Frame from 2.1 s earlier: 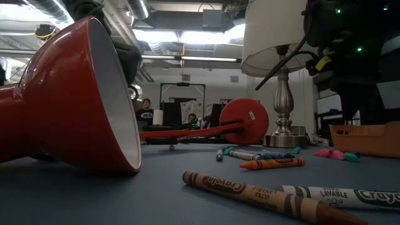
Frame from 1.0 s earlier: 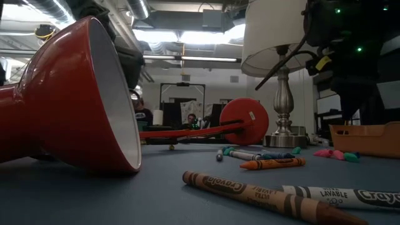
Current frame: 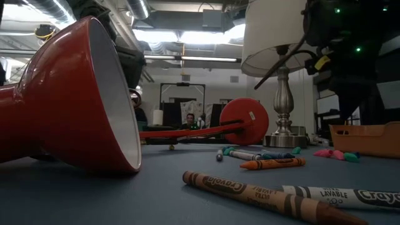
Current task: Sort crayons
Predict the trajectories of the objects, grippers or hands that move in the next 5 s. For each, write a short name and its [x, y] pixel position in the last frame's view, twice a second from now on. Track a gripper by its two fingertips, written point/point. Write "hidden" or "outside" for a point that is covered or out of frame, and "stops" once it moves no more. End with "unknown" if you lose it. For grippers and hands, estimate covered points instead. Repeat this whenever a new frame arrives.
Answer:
brown crayon: hidden hidden hidden hidden hidden hidden [134, 145] [140, 146] [141, 146] [141, 146] [152, 136]
robot's left gripper: [58, 147]/[56, 147] [57, 147]/[57, 147] [56, 146]/[55, 146] [76, 138]/[76, 138] [105, 123]/[105, 123] [114, 121]/[114, 121] [98, 136]/[98, 136] [116, 138]/[114, 138] [137, 135]/[135, 135] [136, 143]/[134, 144] [130, 149]/[129, 150]
robot's right gripper: [342, 119]/[344, 114] [338, 120]/[339, 115] [324, 120]/[326, 116] [309, 118]/[311, 115] [283, 107]/[285, 107] stops

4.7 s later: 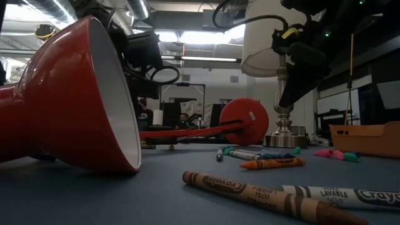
brown crayon: [141, 146] [159, 129] [177, 112] [198, 87] [223, 50] [222, 51] [222, 51] [224, 48] [226, 46] [228, 45] [283, 66]
robot's left gripper: [131, 148]/[128, 149] [131, 149]/[131, 149] [155, 130]/[155, 130] [203, 84]/[203, 84] [223, 49]/[223, 49] [223, 49]/[223, 49] [222, 52]/[222, 52] [225, 46]/[225, 46] [226, 44]/[226, 44] [226, 45]/[226, 45] [222, 56]/[223, 51]
robot's right gripper: [280, 106]/[283, 106] [279, 105]/[282, 106] [264, 95]/[268, 97] [243, 74]/[249, 77] [220, 48]/[225, 52] [222, 59]/[226, 63] [235, 50]/[237, 53] [221, 34]/[224, 39] [218, 29]/[219, 33] [219, 31]/[219, 32] [259, 50]/[259, 51]

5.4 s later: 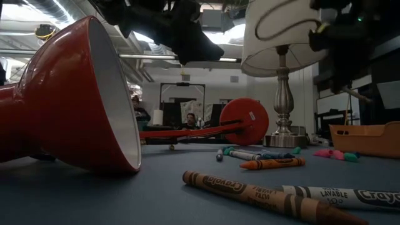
robot's left gripper: [221, 57]/[222, 53] [220, 59]/[222, 54] [219, 60]/[221, 56] [211, 68]/[213, 64] [147, 94]/[146, 91] [86, 106]/[74, 102] [65, 133]/[46, 131] [52, 154]/[32, 154] [52, 155]/[44, 155] [54, 152]/[53, 152] [103, 129]/[102, 129]
robot's right gripper: [333, 92]/[334, 93] [339, 95]/[340, 96] [339, 95]/[340, 96] [332, 93]/[333, 94] [328, 92]/[329, 93] [319, 88]/[320, 90] [319, 88]/[320, 90] [319, 88]/[320, 89] [313, 85]/[315, 87] [313, 85]/[314, 87] [302, 79]/[304, 82]

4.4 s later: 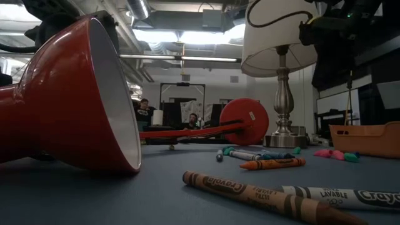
yellow crayon: hidden hidden hidden [208, 6] [208, 2] [207, 1] [207, 1] [206, 1] [205, 1] [217, 10] [285, 32]
robot's left gripper: [51, 154]/[50, 154] [93, 136]/[93, 136] [176, 86]/[176, 86] [211, 2]/[211, 2] outside outside outside outside outside outside [207, 32]/[207, 28]
robot's right gripper: [313, 85]/[314, 87] [304, 80]/[306, 83] [281, 63]/[281, 66] [232, 29]/[232, 31] [212, 13]/[213, 15] [207, 6]/[207, 8] outside/[207, 1] outside/[206, 1] [204, 1]/[204, 1] [210, 11]/[210, 11] [274, 43]/[274, 44]

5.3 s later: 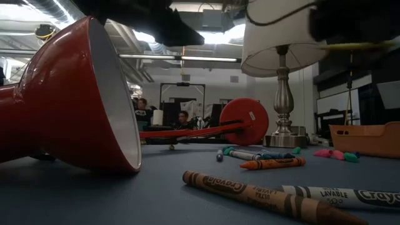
robot's left gripper: [204, 42]/[204, 40] [202, 46]/[203, 45] [194, 57]/[196, 58] [187, 75]/[189, 74] [132, 113]/[130, 110] [85, 129]/[79, 127] [75, 148]/[67, 148] [74, 148]/[69, 149] [73, 143]/[73, 143] [106, 110]/[105, 110] [79, 99]/[79, 100]
robot's right gripper: [383, 43]/[383, 46] outside outside outside outside [374, 65]/[371, 75] [335, 38]/[333, 51] [285, 46]/[287, 55] [262, 75]/[268, 80] [263, 112]/[268, 115] [266, 131]/[272, 132]

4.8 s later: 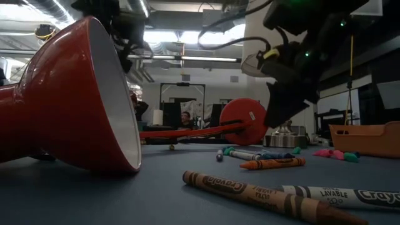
robot's left gripper: [94, 102]/[94, 102] [74, 100]/[74, 100] [78, 102]/[78, 102] [78, 102]/[78, 102] [77, 100]/[79, 103] [85, 101]/[88, 105] [87, 102]/[90, 105] stops
robot's right gripper: [265, 126]/[271, 127] [267, 133]/[273, 134] [270, 136]/[277, 139] [263, 132]/[270, 136] [262, 131]/[269, 135] [269, 133]/[277, 138] [277, 147]/[286, 152] [274, 152]/[283, 156] [289, 161]/[297, 164] [280, 159]/[288, 162] [273, 157]/[282, 159]

